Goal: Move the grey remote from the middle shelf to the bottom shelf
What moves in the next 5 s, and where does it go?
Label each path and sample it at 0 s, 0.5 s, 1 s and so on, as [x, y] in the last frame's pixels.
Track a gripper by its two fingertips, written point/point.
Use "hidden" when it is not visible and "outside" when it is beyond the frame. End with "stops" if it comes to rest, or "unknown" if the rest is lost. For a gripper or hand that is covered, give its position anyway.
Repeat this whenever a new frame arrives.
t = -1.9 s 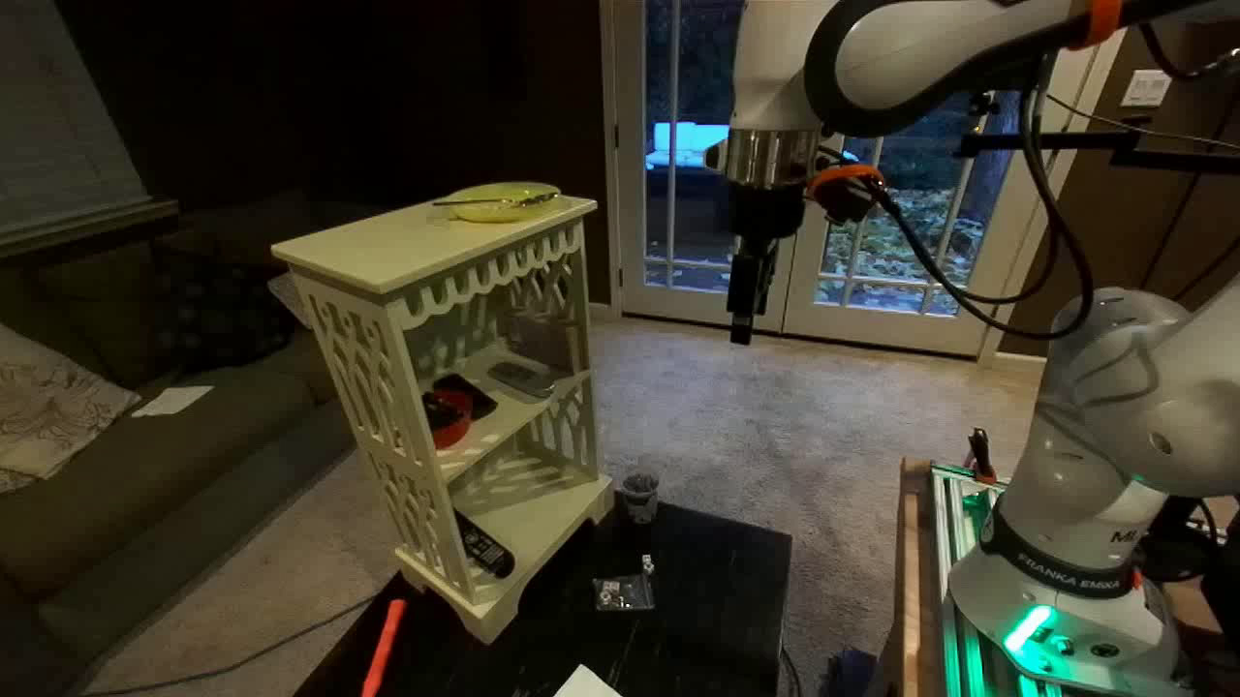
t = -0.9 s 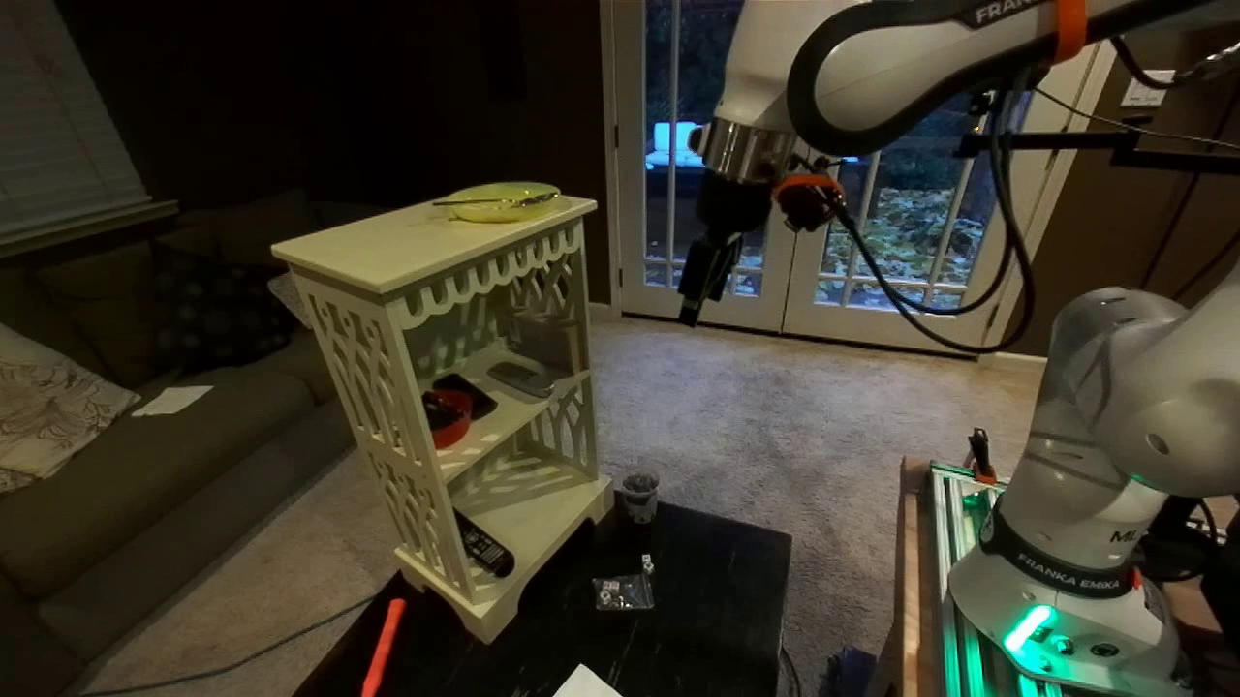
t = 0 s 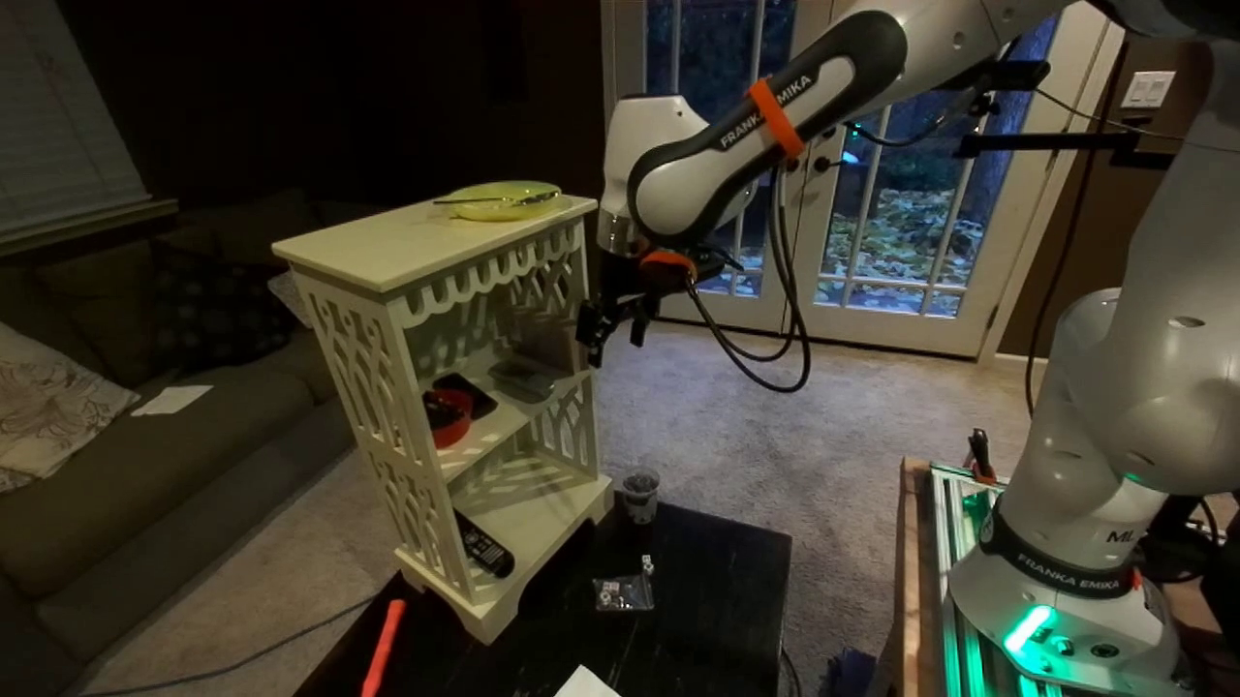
gripper: [635, 344]/[596, 363] [603, 337]/[565, 356] [586, 336]/[546, 352] [565, 347]/[523, 361] [564, 339]/[523, 354] [550, 347]/[513, 364] [546, 363]/[511, 382] [547, 375]/[513, 394] [552, 375]/[520, 391] [548, 368]/[529, 376] [556, 373]/[523, 389]

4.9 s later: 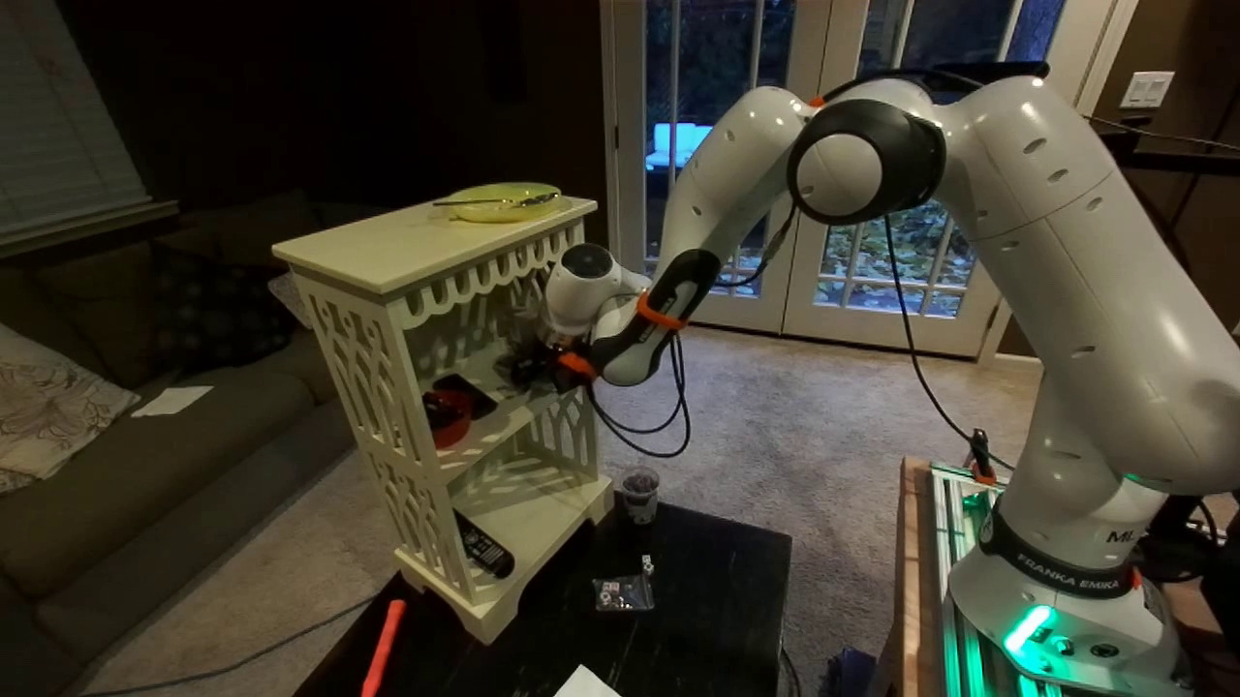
grey remote: [525, 376] [523, 379] [516, 403] [578, 470] [614, 527] [592, 521] [571, 522] [571, 538] [557, 518] [539, 499] [522, 493]
gripper: [556, 371]/[524, 386] [547, 378]/[527, 388] [540, 407]/[524, 419] [603, 461]/[590, 476] [656, 532]/[649, 552] [596, 504]/[585, 519] [605, 512]/[594, 527] [600, 548]/[586, 563] [587, 531]/[570, 544] [564, 506]/[547, 518] [546, 500]/[531, 512]

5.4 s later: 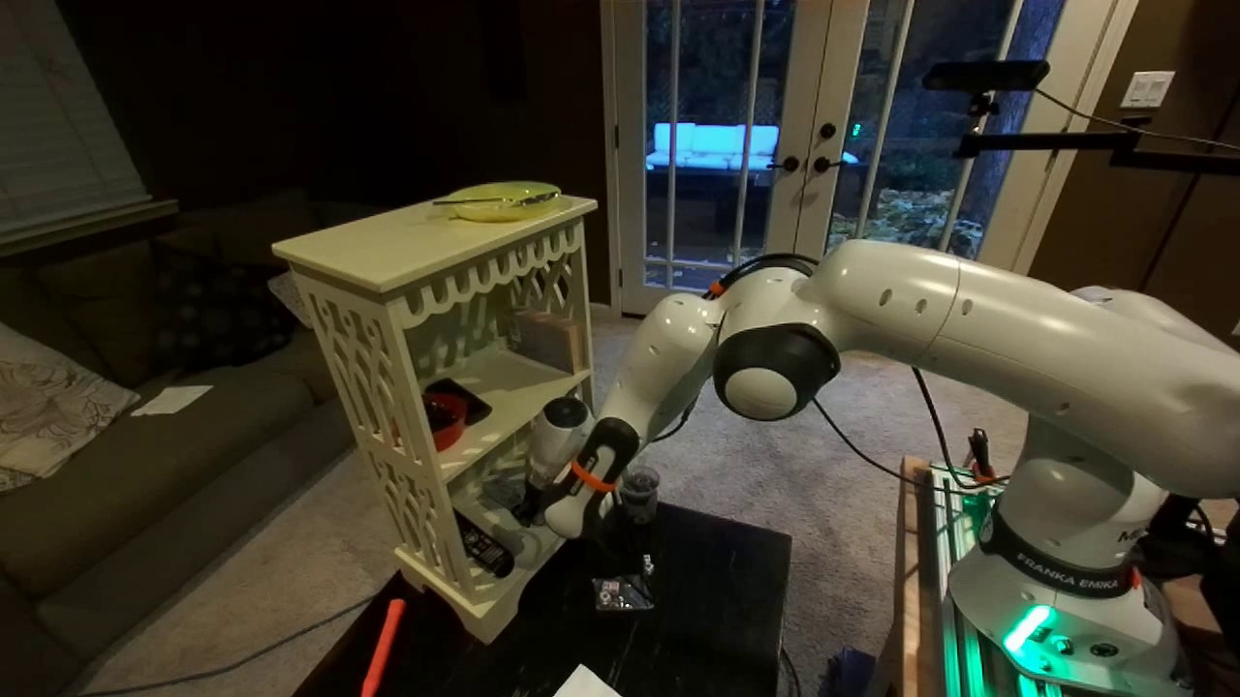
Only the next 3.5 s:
grey remote: [513, 503] [515, 522] [518, 533] stops
gripper: [542, 507]/[528, 521] [541, 525]/[527, 540] [544, 531]/[530, 545] [549, 533]/[532, 550] [555, 524]/[525, 553] [561, 544]/[529, 572] [605, 569]/[572, 600] [663, 587]/[633, 626]

